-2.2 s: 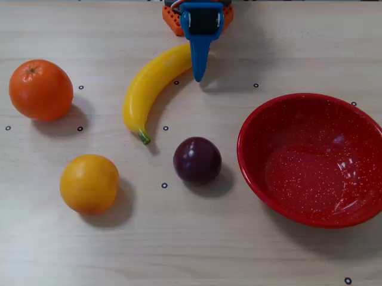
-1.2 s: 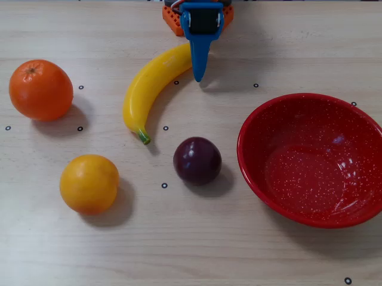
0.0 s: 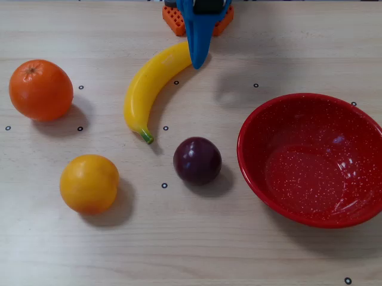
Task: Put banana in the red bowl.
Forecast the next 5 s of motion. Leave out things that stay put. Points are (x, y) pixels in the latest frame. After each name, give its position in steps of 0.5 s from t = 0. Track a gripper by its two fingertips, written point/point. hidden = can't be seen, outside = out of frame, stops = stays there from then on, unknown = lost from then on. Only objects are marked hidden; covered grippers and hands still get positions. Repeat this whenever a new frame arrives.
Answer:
yellow banana: (155, 79) (155, 79) (155, 79) (155, 79) (155, 79) (155, 79) (155, 79) (154, 78) (155, 75) (163, 69) (165, 67)
blue robot gripper: (196, 67)/(197, 69) (182, 41)/(184, 42) (165, 29)/(167, 31) (150, 36)/(164, 44) (134, 49)/(166, 67) (131, 69)/(167, 83) (130, 79)/(167, 92) (129, 84)/(163, 97) (130, 84)/(162, 98) (139, 78)/(170, 92) (140, 75)/(171, 92)

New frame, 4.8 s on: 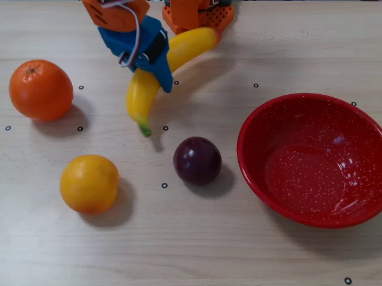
yellow banana: (162, 68) (173, 63) (205, 59) (248, 70) (275, 95) (301, 119) (316, 136) (312, 142) (310, 147) stops
blue robot gripper: (138, 76)/(168, 92) (148, 70)/(179, 88) (175, 65)/(210, 86) (213, 78)/(255, 96) (242, 104)/(286, 115) (272, 130)/(318, 134) (289, 148)/(329, 147) (287, 154)/(309, 153) (285, 159)/(294, 157) (261, 117)/(267, 116) (196, 71)/(199, 71)

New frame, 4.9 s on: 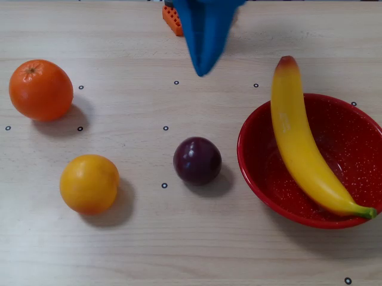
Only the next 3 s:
blue robot gripper: (200, 76)/(203, 76) (182, 51)/(184, 51) (189, 61)/(190, 62) (193, 76)/(194, 77) (194, 83)/(196, 84) stops

